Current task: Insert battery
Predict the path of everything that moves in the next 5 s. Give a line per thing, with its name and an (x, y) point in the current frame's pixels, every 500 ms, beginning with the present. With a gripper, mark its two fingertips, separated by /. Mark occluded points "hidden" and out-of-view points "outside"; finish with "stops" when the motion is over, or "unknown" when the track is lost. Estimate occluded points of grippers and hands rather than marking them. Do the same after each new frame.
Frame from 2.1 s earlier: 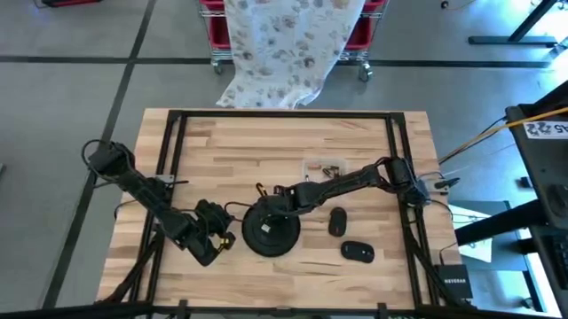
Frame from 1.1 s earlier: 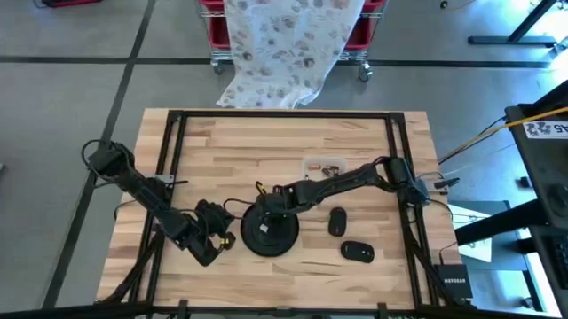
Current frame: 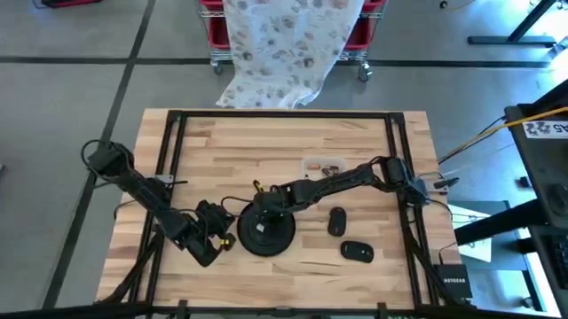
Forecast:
round black wall clock: (266, 228) (275, 231) stops
right gripper: (264, 222)/(267, 222) (273, 225)/(275, 226) (275, 228)/(278, 229) (274, 228)/(277, 229) (274, 228)/(277, 229) (274, 228)/(276, 229) (274, 228)/(276, 229) (274, 228)/(277, 229) (274, 228)/(277, 229) (275, 229)/(278, 229) (279, 235)/(281, 233)

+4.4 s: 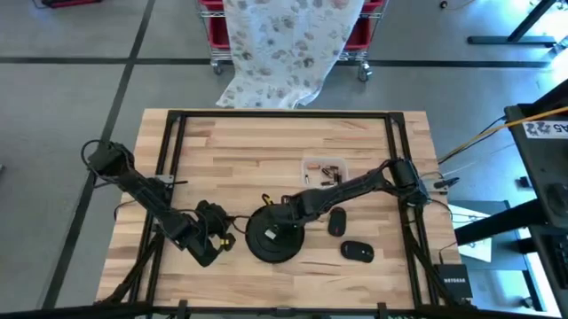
round black wall clock: (275, 234) (275, 233) (275, 233) (278, 235) (289, 239) (297, 243) (300, 250) stops
left gripper: (236, 217)/(235, 220) (236, 217)/(235, 220) (238, 220)/(237, 223) (243, 234)/(242, 238) (247, 257)/(245, 263) (252, 243)/(251, 255) (262, 237)/(260, 253) (274, 237)/(269, 255) (271, 241)/(271, 259) stops
right gripper: (274, 228)/(277, 229) (278, 234)/(281, 232) (282, 239)/(289, 237) (285, 236)/(296, 235) (295, 236)/(305, 239) (301, 239)/(310, 243) (302, 247)/(311, 250) (302, 249)/(311, 253) (301, 247)/(310, 251) (299, 247)/(308, 251) (306, 247)/(313, 254)

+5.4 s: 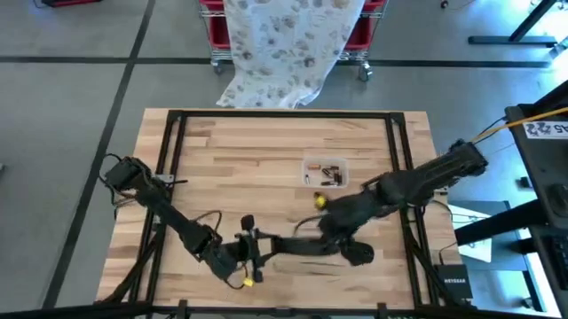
round black wall clock: (304, 245) (290, 216) (277, 202) (266, 197) (255, 191) stops
left gripper: (278, 237)/(277, 253) (270, 204)/(269, 215) (260, 187)/(259, 194) (249, 179)/(248, 186) (238, 172)/(237, 177) (218, 159)/(217, 167) (186, 152)/(186, 159) (218, 160)/(217, 168) (220, 162)/(219, 170) (222, 165)/(222, 172) (224, 167)/(225, 175)
right gripper: (321, 239)/(325, 253) (335, 239)/(340, 253) (340, 242)/(344, 254) (338, 247)/(341, 256) (336, 253)/(338, 258) (347, 234)/(350, 277) (367, 191)/(367, 196) (370, 183)/(371, 187) (365, 173)/(366, 177) (361, 163)/(360, 167) (356, 153)/(355, 158)

